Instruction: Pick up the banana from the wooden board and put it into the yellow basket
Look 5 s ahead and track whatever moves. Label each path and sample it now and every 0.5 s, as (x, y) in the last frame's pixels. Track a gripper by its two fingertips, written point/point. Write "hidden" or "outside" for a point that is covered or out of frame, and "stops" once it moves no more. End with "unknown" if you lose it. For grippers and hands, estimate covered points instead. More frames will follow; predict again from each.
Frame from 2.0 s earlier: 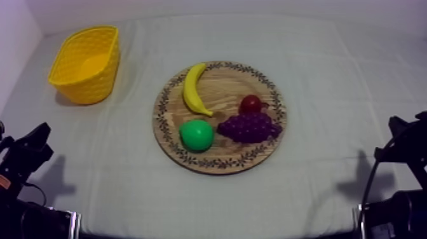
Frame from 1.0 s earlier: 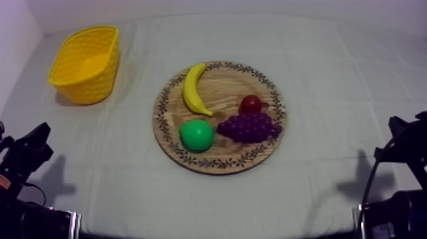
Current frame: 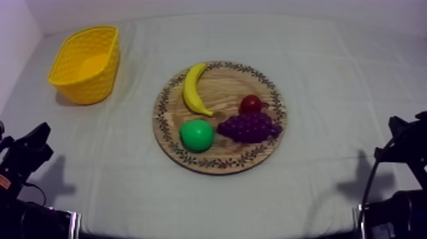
robot's left gripper: (48, 127)/(48, 127) (48, 127)/(48, 127) (44, 110)/(44, 110) (54, 56)/(54, 56) (123, 16)/(123, 16) (165, 27)/(165, 27) (169, 54)/(170, 54) (153, 69)/(185, 59) (158, 78)/(190, 70) (172, 87)/(203, 82) (177, 94)/(205, 93)

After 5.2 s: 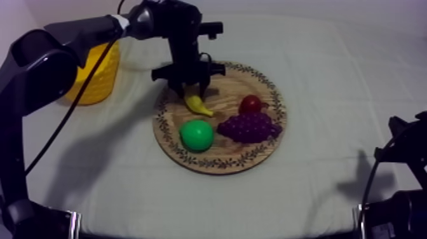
yellow banana: (193, 91) (183, 85) (123, 43) (79, 46) (82, 55) (84, 79) stops
robot's left gripper: (181, 96)/(203, 96) (176, 89)/(193, 89) (118, 50)/(136, 47) (75, 54)/(90, 48) (79, 64)/(94, 59) (80, 68)/(97, 61) (88, 54)/(89, 53) (75, 48)/(75, 48) (44, 103)/(44, 103) (39, 124)/(39, 124) (40, 126)/(40, 126)

